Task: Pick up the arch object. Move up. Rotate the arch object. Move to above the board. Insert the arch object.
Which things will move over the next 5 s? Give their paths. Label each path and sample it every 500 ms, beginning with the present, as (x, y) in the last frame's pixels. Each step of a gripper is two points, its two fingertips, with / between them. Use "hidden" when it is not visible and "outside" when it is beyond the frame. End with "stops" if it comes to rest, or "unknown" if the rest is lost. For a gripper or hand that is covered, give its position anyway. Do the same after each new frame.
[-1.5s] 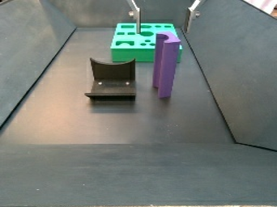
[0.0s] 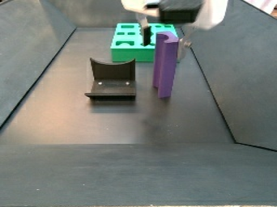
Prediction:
purple arch block: (166, 64) (167, 64) (167, 64) (167, 64) (167, 64) (167, 61) (170, 51) (173, 41) (176, 29) (180, 16) (180, 16)
gripper: (148, 45)/(179, 56) (152, 57)/(170, 73) (150, 40)/(162, 55) (160, 44)/(168, 60) (165, 47)/(169, 54) (164, 46)/(168, 53) (166, 47)/(170, 54) (168, 29)/(173, 35) (176, 9)/(181, 13) outside/(187, 2) outside/(188, 3)

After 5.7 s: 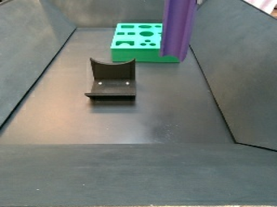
purple arch block: (179, 16) (180, 16) (181, 15) (178, 33) (176, 52) (174, 59) stops
gripper: outside/(190, 2) (172, 0)/(191, 1) (173, 1)/(191, 2) (169, 28)/(186, 28) (166, 47)/(181, 47) (166, 47)/(182, 47) (160, 47)/(188, 47) (159, 28)/(195, 29) (161, 19)/(199, 22) (163, 18)/(199, 25) (166, 17)/(196, 27)

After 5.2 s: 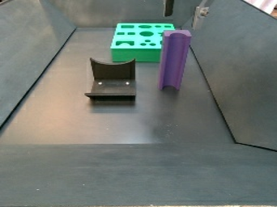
purple arch block: (174, 59) (174, 59) (174, 59) (174, 59) (171, 51) (165, 30) (162, 15) (160, 5) hidden hidden hidden
gripper: (168, 16)/(194, 28) (173, 16)/(188, 29) (176, 18)/(185, 32) (174, 37)/(180, 53) (172, 45)/(174, 52) (165, 18)/(167, 23) outside outside outside outside outside

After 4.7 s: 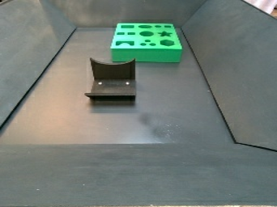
purple arch block: hidden hidden hidden hidden hidden (163, 1) (163, 4) (160, 4) (154, 3) (143, 1) (137, 2)

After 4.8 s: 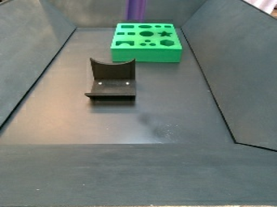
purple arch block: (137, 1) (137, 4) (135, 8) (131, 12) (130, 17) (130, 17) (128, 14) (126, 15) (124, 16) (123, 18) (122, 18)
gripper: outside outside outside (131, 1)/(131, 5) (131, 1)/(130, 5) (131, 6)/(129, 10) outside/(126, 3) (127, 2)/(126, 6) (125, 3)/(124, 6) (125, 6)/(125, 9) (122, 7)/(121, 10)

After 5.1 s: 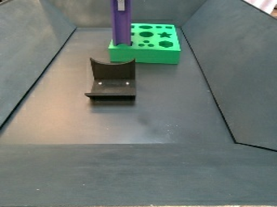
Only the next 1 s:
purple arch block: (121, 18) (122, 19) (126, 29)
gripper: (122, 7)/(121, 10) (124, 8)/(123, 11) (127, 18)/(126, 22)

